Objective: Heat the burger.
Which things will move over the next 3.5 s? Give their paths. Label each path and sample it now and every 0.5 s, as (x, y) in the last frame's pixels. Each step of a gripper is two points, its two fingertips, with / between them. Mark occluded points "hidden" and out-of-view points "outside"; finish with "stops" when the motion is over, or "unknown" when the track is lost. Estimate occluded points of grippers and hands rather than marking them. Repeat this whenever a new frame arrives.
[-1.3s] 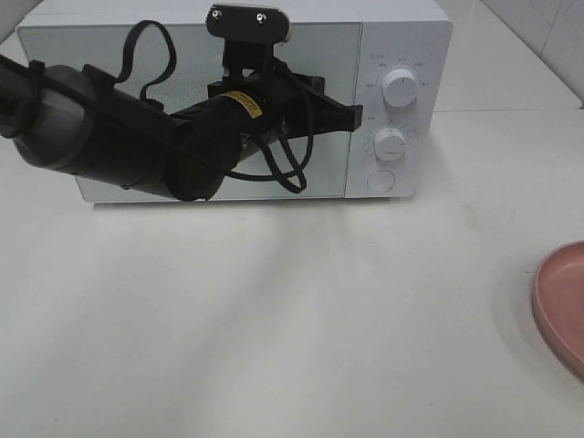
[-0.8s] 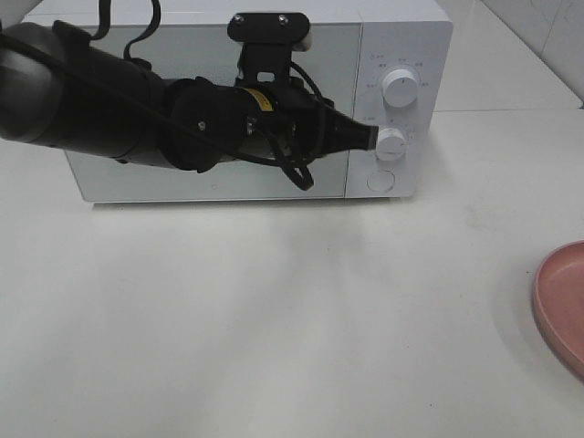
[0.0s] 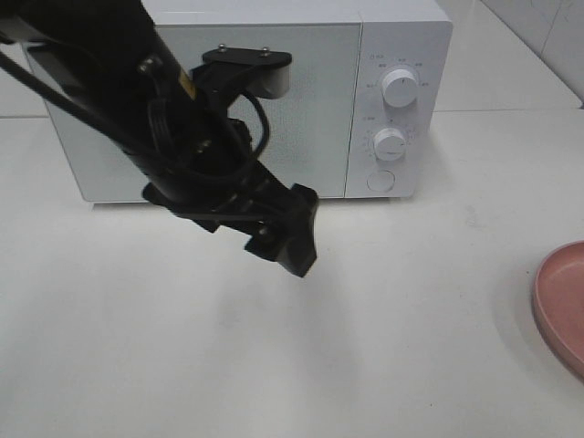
black robot gripper: (308, 266)/(300, 273) (106, 190)/(5, 186) outside outside outside outside outside outside

